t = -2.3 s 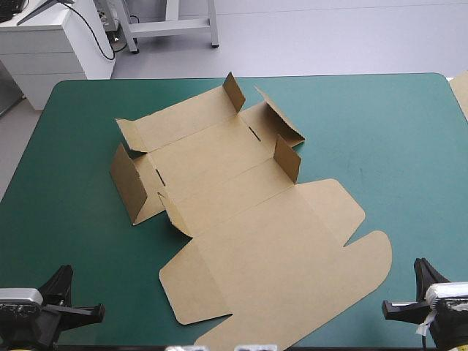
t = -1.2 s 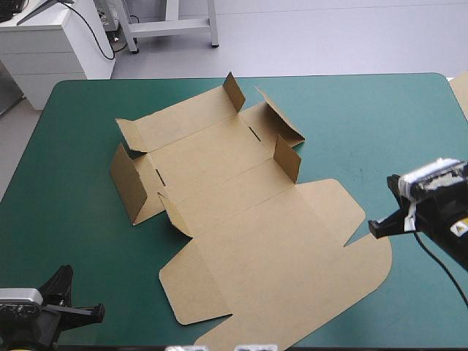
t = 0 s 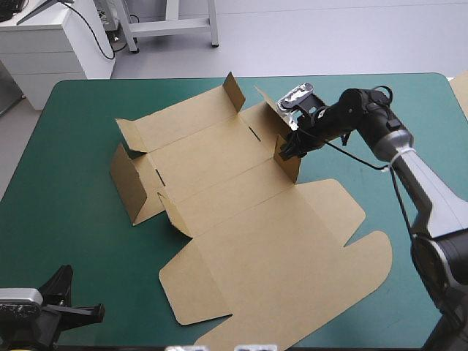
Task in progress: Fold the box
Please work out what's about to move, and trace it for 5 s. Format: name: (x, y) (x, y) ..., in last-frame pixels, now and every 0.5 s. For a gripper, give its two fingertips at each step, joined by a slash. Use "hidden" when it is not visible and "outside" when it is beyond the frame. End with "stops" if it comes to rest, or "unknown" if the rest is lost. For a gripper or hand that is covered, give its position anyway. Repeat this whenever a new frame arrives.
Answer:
brown cardboard box: (250, 218) (250, 218) (249, 219) (252, 215) (249, 221) (247, 226) (245, 231) stops
left gripper: (67, 267)/(102, 312) (67, 267)/(102, 312) (67, 267)/(102, 312) (67, 267)/(102, 312) (67, 267)/(102, 312) (67, 267)/(102, 312) (66, 267)/(102, 312) (53, 239)/(89, 269) (48, 210)/(82, 228) (77, 190)/(97, 205) (91, 186)/(95, 205)
right gripper: (282, 156)/(291, 143) (279, 164)/(297, 162) (283, 170)/(292, 167) (289, 162)/(292, 154) (276, 154)/(279, 145) (264, 146)/(265, 136) (255, 134)/(259, 118) (288, 156)/(306, 134) (323, 186)/(353, 159) (358, 236)/(389, 210) (375, 260)/(402, 233)

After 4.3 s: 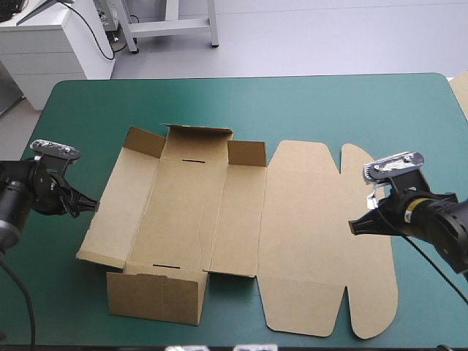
brown cardboard box: (245, 231) (245, 231) (245, 231) (247, 231) (249, 231) (252, 230) (253, 224) (239, 224) (232, 235) (250, 237) (257, 241)
left gripper: (72, 192)/(97, 205) (86, 187)/(96, 205) (96, 184)/(97, 204) (108, 197)/(116, 207) (117, 207)/(130, 210) (119, 210)/(132, 213) (127, 208)/(137, 211) (134, 174)/(142, 178) (163, 146)/(170, 155) (200, 133)/(204, 150) (219, 133)/(220, 153)
right gripper: (352, 227)/(385, 202) (369, 251)/(397, 225) (381, 269)/(406, 242) (382, 270)/(407, 243) (382, 271)/(408, 243) (382, 270)/(408, 243) (382, 270)/(408, 243) (380, 271)/(404, 245) (374, 274)/(395, 248) (373, 272)/(394, 248) (367, 253)/(390, 231)

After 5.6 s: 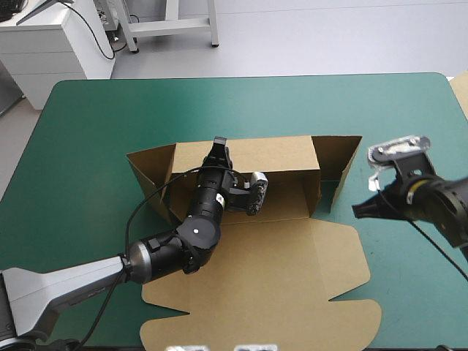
brown cardboard box: (252, 249) (252, 249) (250, 249) (248, 249) (244, 249) (233, 250) (233, 250) (233, 247) (232, 246) (229, 248) (221, 248)
left gripper: (219, 149)/(218, 165) (219, 149)/(218, 165) (220, 149)/(219, 166) (221, 150)/(219, 166) (221, 150)/(219, 166) (217, 149)/(216, 165) (217, 146)/(216, 162) (220, 141)/(219, 157) stops
right gripper: (355, 211)/(383, 192) (342, 123)/(370, 127) (341, 132)/(365, 139) (340, 144)/(359, 153) (339, 160)/(354, 169) (332, 184)/(351, 189) (332, 176)/(352, 182) (334, 168)/(355, 175) (335, 166)/(357, 173) (319, 202)/(325, 187) (307, 228)/(302, 203)

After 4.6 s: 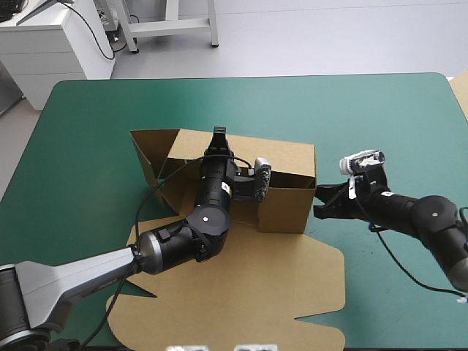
brown cardboard box: (228, 249) (219, 247) (213, 247) (213, 249) (211, 249) (219, 246) (237, 240) (236, 239) (236, 240) (235, 239) (240, 242)
left gripper: (219, 139)/(219, 155) (217, 141)/(217, 158) (216, 143)/(215, 160) (215, 144)/(214, 160) (211, 143)/(211, 159) (208, 143)/(208, 159) stops
right gripper: (315, 212)/(317, 191) (304, 232)/(298, 207) (296, 246)/(282, 220) (290, 243)/(278, 220) (275, 238)/(269, 212) (273, 226)/(279, 200) (284, 209)/(299, 187) (276, 211)/(284, 183) (278, 208)/(281, 182) (267, 190)/(276, 170) (272, 186)/(293, 174)

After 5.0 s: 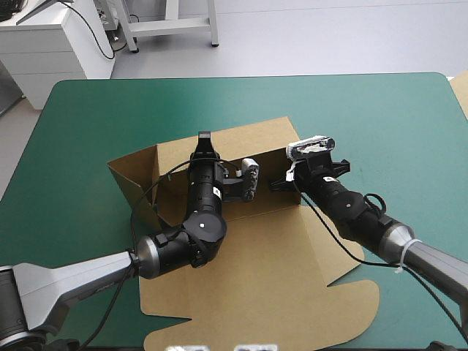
brown cardboard box: (240, 242) (259, 226) (272, 218) (266, 230) (261, 225) (263, 229) (265, 227) (288, 223) (296, 227) (292, 230) (294, 225)
left gripper: (205, 143)/(205, 159) (218, 150)/(218, 176) (226, 156)/(224, 201) (203, 143)/(213, 233) (133, 114)/(147, 151) (91, 135)/(89, 149) (86, 151)/(83, 161) (88, 152)/(86, 163) (89, 151)/(90, 163) (90, 148)/(92, 160) (90, 147)/(93, 159)
right gripper: (272, 186)/(293, 174) (287, 167)/(308, 159) (297, 155)/(317, 148) (293, 163)/(309, 150) (293, 158)/(309, 148) (294, 161)/(309, 150) (294, 155)/(310, 145) (307, 136)/(327, 131) (314, 133)/(335, 138) (311, 145)/(327, 153) (313, 141)/(329, 147)

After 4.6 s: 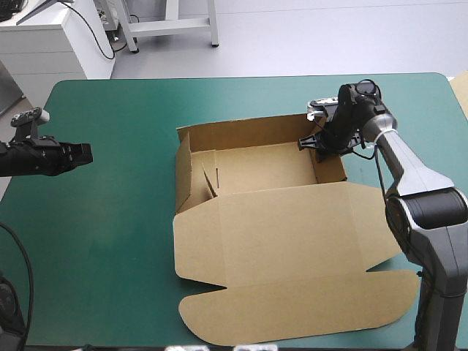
brown cardboard box: (291, 231) (295, 224) (298, 216) (302, 209) (292, 191) (287, 181) (285, 178) (278, 175) (259, 174) (235, 166) (244, 161)
left gripper: (90, 148)/(92, 159) (90, 147)/(94, 158) (91, 146)/(95, 157) (91, 146)/(96, 156) (105, 132)/(109, 139) (111, 122)/(115, 127) (114, 113)/(118, 119) (115, 110)/(120, 116) (112, 121)/(116, 128) (106, 123)/(108, 130) (134, 121)/(137, 128)
right gripper: (310, 148)/(324, 156) (314, 139)/(330, 145) (318, 129)/(337, 134) (322, 119)/(343, 123) (319, 105)/(340, 108) (318, 97)/(338, 100) (317, 93)/(337, 95) (312, 91)/(332, 93) (302, 87)/(321, 91) (295, 75)/(313, 80) (299, 76)/(318, 79)

